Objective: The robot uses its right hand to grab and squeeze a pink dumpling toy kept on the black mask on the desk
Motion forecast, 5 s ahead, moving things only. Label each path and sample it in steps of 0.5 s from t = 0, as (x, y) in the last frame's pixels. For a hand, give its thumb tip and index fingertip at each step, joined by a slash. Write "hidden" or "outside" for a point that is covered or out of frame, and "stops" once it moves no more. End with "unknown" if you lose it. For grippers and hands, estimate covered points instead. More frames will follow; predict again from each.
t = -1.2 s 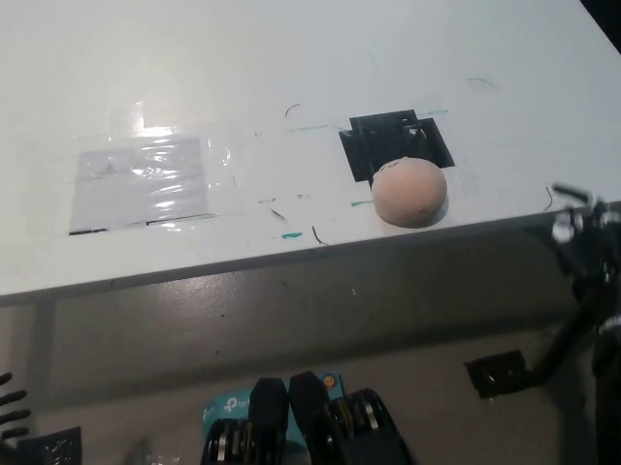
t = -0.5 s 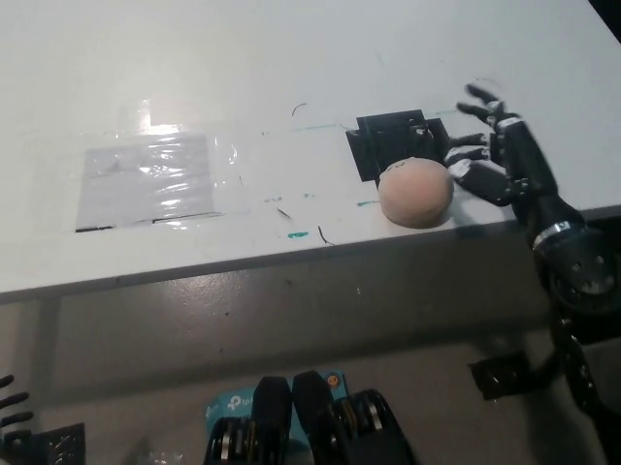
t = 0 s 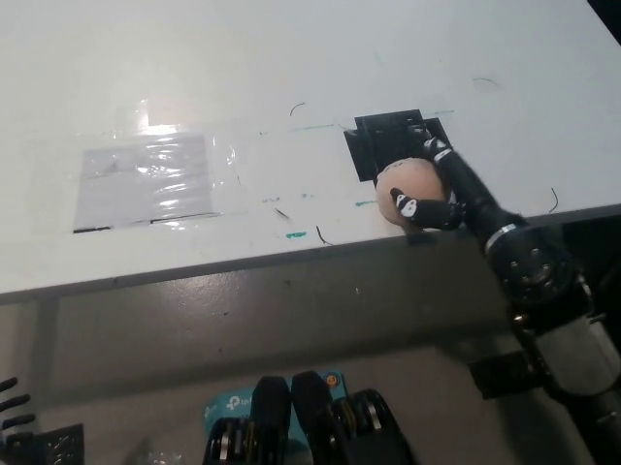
pink dumpling toy: (412, 193) (391, 192) (384, 190) (390, 196) (417, 134) (425, 105) (424, 150) (422, 187) (415, 186) (418, 189) (428, 191)
left robot hand: (0, 397)/(17, 381) (0, 390)/(18, 373) (0, 378)/(18, 360) (0, 381)/(16, 363) (0, 382)/(13, 363) (0, 379)/(12, 360) (0, 375)/(12, 356) (0, 373)/(11, 353) (0, 375)/(11, 355) stops
right robot hand: (393, 190)/(409, 128) (370, 189)/(388, 140) (363, 179)/(377, 152) (370, 172)/(376, 160) (404, 103)/(403, 96) (415, 71)/(408, 68) (408, 117)/(406, 102) (400, 158)/(406, 125) (388, 165)/(403, 118) (396, 169)/(415, 113) (425, 162)/(445, 95)

